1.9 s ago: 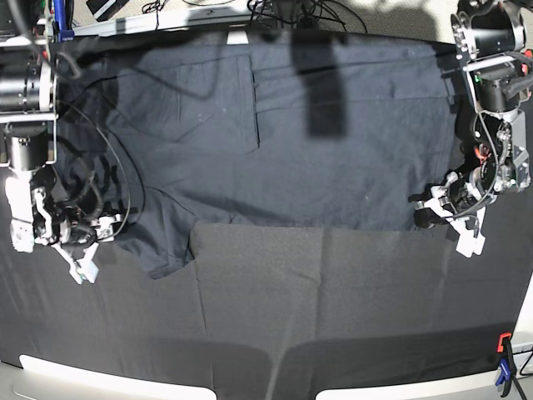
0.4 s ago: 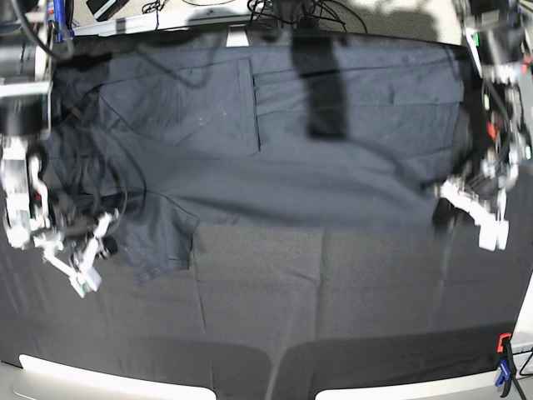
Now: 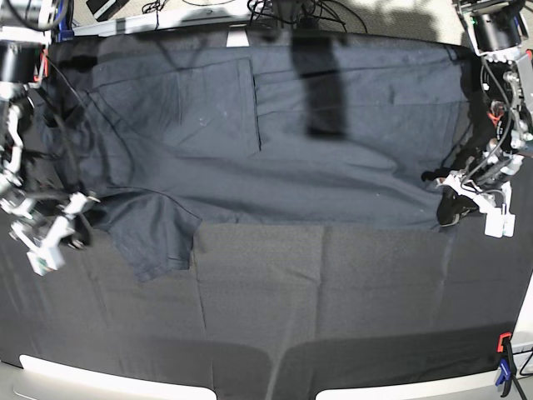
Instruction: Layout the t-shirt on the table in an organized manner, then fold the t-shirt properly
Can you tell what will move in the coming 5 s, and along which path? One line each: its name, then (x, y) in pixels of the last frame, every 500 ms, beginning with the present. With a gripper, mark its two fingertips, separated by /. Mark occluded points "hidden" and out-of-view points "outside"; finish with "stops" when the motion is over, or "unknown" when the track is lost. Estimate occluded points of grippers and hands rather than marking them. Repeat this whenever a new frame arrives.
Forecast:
robot's left gripper: (443, 224)/(443, 224) (436, 223)/(435, 223) (436, 222)/(435, 222) (435, 221)/(435, 221) (439, 226)/(439, 226) (443, 211)/(442, 211) (443, 215)/(443, 215) (442, 212)/(442, 212) (442, 212)/(442, 212) (442, 212)/(442, 212) (450, 230)/(450, 230)
robot's right gripper: (88, 244)/(87, 245) (107, 253)/(89, 259) (118, 240)/(101, 241) (127, 238)/(121, 238) (112, 255)/(111, 255) (116, 245)/(115, 245) (93, 262)/(76, 262) (115, 247)/(97, 245) (134, 239)/(117, 235) (121, 242)/(121, 242) (127, 259)/(127, 259)

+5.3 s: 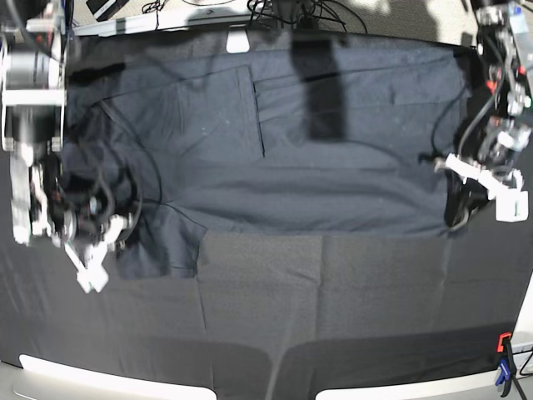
dark blue-grey t-shirt: (258, 152) (257, 136) (252, 122) (251, 113) (249, 112) stops
robot's left gripper: (453, 224)/(453, 224) (460, 188)/(460, 188) (454, 157)/(453, 157) (470, 130)/(470, 130) (475, 122)/(453, 119) (484, 155)/(463, 153) (429, 175)/(406, 170) stops
robot's right gripper: (133, 239)/(132, 239) (91, 213)/(91, 213) (84, 179)/(84, 179) (86, 166)/(86, 166) (84, 159)/(69, 164) (110, 232)/(95, 234) (140, 222)/(125, 226) (89, 204)/(74, 206) (97, 196)/(83, 196) (111, 200)/(97, 200) (103, 201)/(100, 202)

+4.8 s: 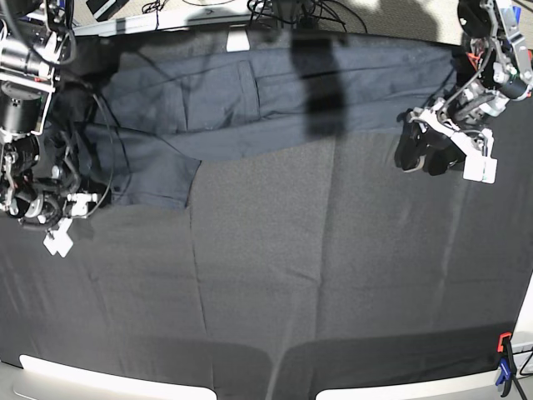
dark blue-grey t-shirt: (247, 112) (244, 114) (247, 110) (247, 110) (247, 109) (247, 109) (247, 109) (247, 109) (247, 109) (250, 110) (268, 113)
robot's left gripper: (429, 175)/(406, 170) (431, 169)/(407, 164) (432, 169)/(409, 165) (432, 169)/(409, 165) (432, 169)/(409, 165) (432, 169)/(409, 165) (432, 166)/(409, 161) (432, 165)/(409, 161) (472, 131)/(451, 132) (463, 104)/(442, 110) (448, 119)/(445, 119)
robot's right gripper: (106, 201)/(94, 202) (96, 221)/(95, 221) (148, 159)/(148, 159) (178, 109)/(178, 110) (181, 89)/(176, 95) (189, 97)/(174, 115) (141, 105)/(126, 118) (133, 106)/(118, 117) (102, 149)/(86, 158) (106, 152)/(91, 160) (103, 174)/(86, 182)

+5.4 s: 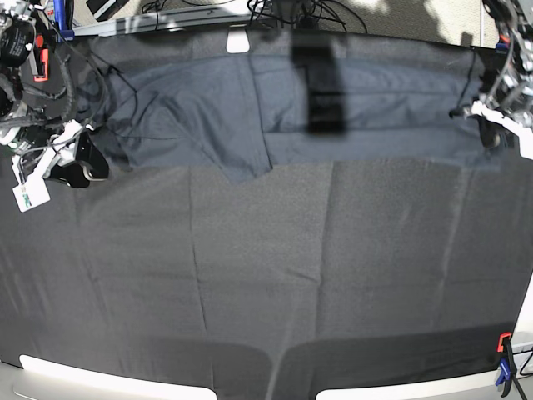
dark blue-grey t-shirt: (283, 115) (263, 114) (234, 114) (234, 114) (233, 114) (232, 114) (232, 114) (232, 114) (230, 123) (244, 127) (285, 120)
robot's left gripper: (492, 147)/(489, 148) (385, 139)/(382, 138) (280, 146)/(277, 144) (266, 169)/(242, 152) (305, 159)/(281, 142) (416, 168)/(391, 158) (429, 167)/(404, 159) stops
robot's right gripper: (102, 177)/(86, 186) (102, 178)/(86, 187) (102, 178)/(86, 187) (102, 178)/(86, 187) (102, 169)/(86, 177) (92, 137)/(70, 145) (101, 124)/(83, 125) (105, 128)/(94, 128) (82, 154)/(81, 154) (139, 201)/(138, 202) (309, 147)/(308, 149)

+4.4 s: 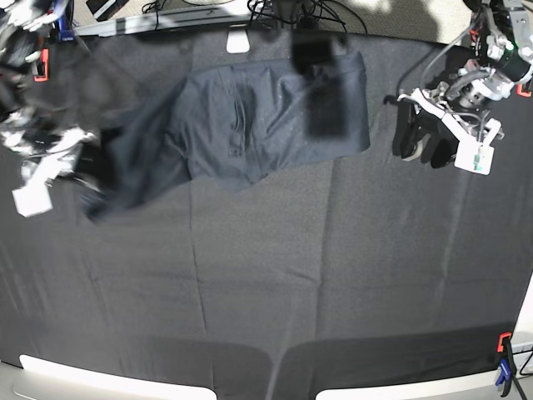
dark blue-grey t-shirt: (235, 129) (283, 121) (292, 118) (296, 118) (296, 118) (296, 118) (296, 118) (296, 118) (296, 118) (308, 111) (308, 111)
robot's left gripper: (429, 167)/(404, 159) (429, 167)/(404, 159) (429, 167)/(404, 159) (476, 166)/(451, 161) (458, 170)/(436, 164) (378, 127)/(357, 114) (379, 98)/(359, 86) (348, 93)/(328, 79) (345, 103)/(332, 94) (389, 66)/(388, 66) (410, 73)/(389, 61)
robot's right gripper: (116, 194)/(115, 195) (283, 158)/(282, 160) (362, 132)/(361, 134) (424, 84)/(415, 108) (277, 206)/(259, 222) (126, 235)/(107, 244) (132, 231)/(114, 239) stops

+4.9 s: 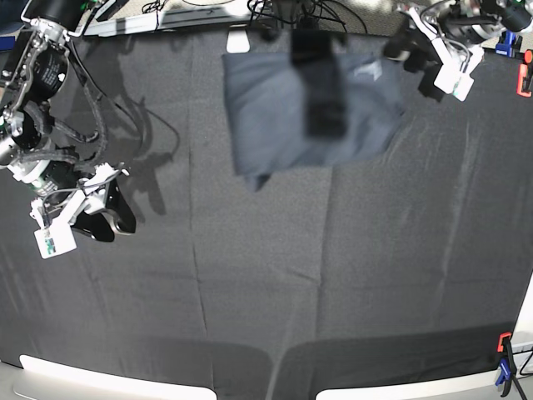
dark blue-grey t-shirt: (308, 111) (306, 111) (304, 112) (305, 120) (313, 141) (317, 137) (313, 130) stops
robot's left gripper: (406, 67)/(386, 56) (399, 68)/(390, 62) (342, 34)/(342, 34) (328, 83)/(328, 83) (384, 139)/(384, 139) (382, 176)/(382, 176) (373, 188)/(373, 188) (440, 148)/(440, 148) (452, 17)/(452, 17) outside outside
robot's right gripper: (133, 232)/(115, 240) (199, 217)/(198, 218) (287, 184)/(287, 185) (244, 214)/(244, 214) (249, 176)/(248, 176) (269, 121)/(269, 121) (271, 112)/(271, 112) (175, 152)/(175, 152) (137, 48)/(136, 48) outside outside

